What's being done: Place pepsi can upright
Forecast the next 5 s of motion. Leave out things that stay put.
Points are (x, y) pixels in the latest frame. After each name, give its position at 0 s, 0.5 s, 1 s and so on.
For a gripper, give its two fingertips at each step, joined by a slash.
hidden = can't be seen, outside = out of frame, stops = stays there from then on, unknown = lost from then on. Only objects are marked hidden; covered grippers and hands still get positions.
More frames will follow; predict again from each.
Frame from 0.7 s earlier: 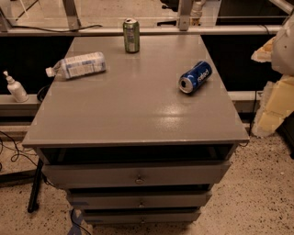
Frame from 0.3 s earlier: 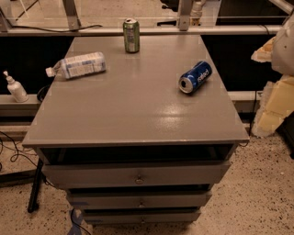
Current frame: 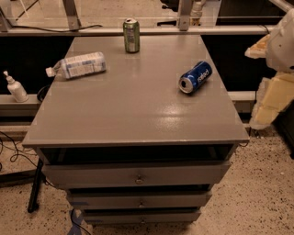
blue pepsi can: (195, 78) (195, 78) (195, 78) (195, 78) (195, 78) (195, 78) (191, 76) (187, 75) (178, 74) (164, 73) (148, 70)
robot gripper: (246, 54)/(255, 127) (224, 52)/(242, 115) (202, 53)/(225, 109) (183, 54)/(211, 106) (173, 56)/(204, 101) (174, 57)/(206, 94) (176, 63)/(199, 88) (176, 67)/(192, 84) (169, 66)/(181, 84) (158, 63)/(165, 83) (143, 59)/(146, 80)

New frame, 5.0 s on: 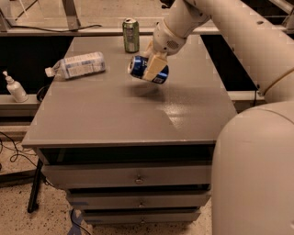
blue pepsi can: (148, 70) (142, 65) (140, 63) (138, 62) (133, 59) (127, 57) (120, 62) (112, 66) (113, 69) (115, 70) (115, 70)
robot gripper: (143, 59)/(146, 80) (137, 54)/(136, 74) (135, 52)/(133, 71) (134, 51)/(131, 70) (130, 48)/(125, 66) (125, 46)/(119, 63) (118, 50)/(111, 67) (111, 55)/(104, 71) (112, 58)/(104, 74) (115, 60)/(107, 76) (116, 60)/(107, 76)

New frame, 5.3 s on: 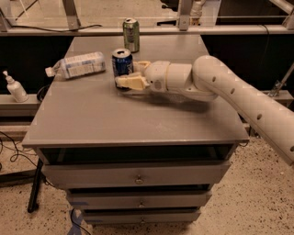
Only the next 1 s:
robot gripper: (125, 63)/(116, 81) (146, 61)/(125, 92) (170, 56)/(145, 95)

